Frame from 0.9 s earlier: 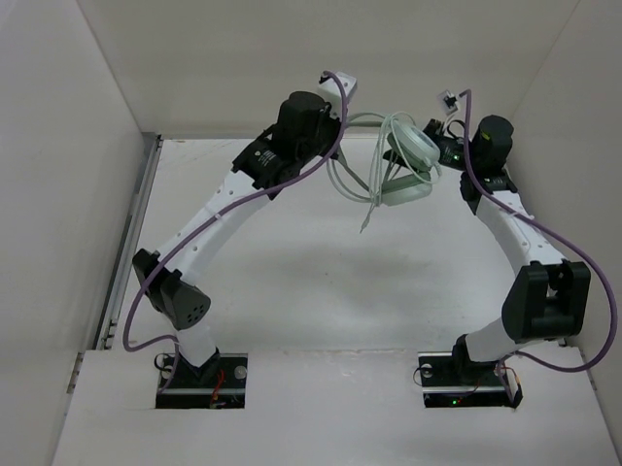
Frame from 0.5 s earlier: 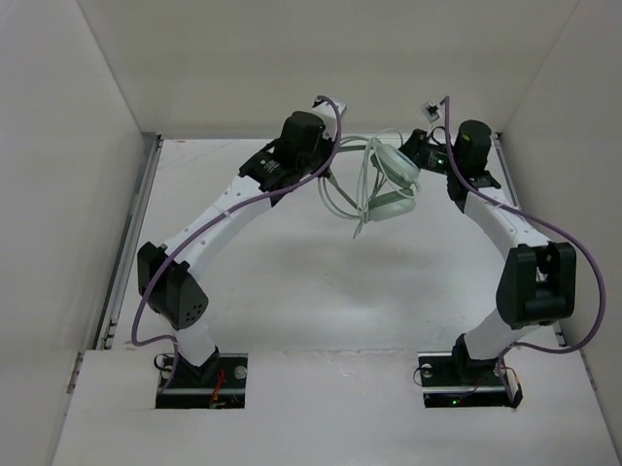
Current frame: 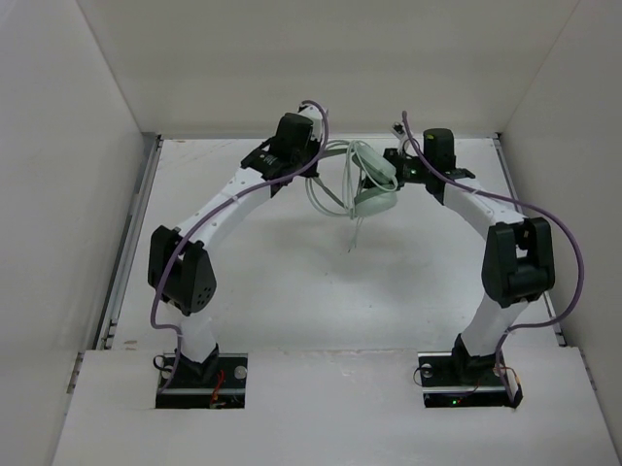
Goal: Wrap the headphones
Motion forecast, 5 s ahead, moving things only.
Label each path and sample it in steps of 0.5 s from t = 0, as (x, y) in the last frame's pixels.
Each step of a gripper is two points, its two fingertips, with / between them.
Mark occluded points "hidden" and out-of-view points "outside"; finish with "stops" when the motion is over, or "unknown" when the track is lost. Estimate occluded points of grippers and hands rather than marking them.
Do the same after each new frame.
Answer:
mint green headphones with cable: (354, 180) (350, 183) (348, 183) (349, 182) (346, 186) (343, 182) (344, 187) (346, 192) stops
robot's left gripper: (313, 163)/(316, 164) (311, 174)/(313, 174) (308, 176)/(311, 176) (309, 175)/(312, 176) (307, 179)/(309, 179) (302, 178)/(305, 178) (299, 176)/(301, 176) (295, 179)/(297, 180) (308, 189)/(311, 189) (304, 183)/(322, 187) (275, 129)/(307, 141)
robot's right gripper: (359, 185)/(360, 185) (357, 189)/(361, 189) (354, 192)/(360, 193) (357, 187)/(362, 189) (358, 198)/(362, 201) (367, 196)/(369, 198) (371, 202)/(374, 204) (392, 187)/(395, 187) (409, 186)/(415, 182) (427, 190)/(435, 186) (467, 188)/(485, 182)

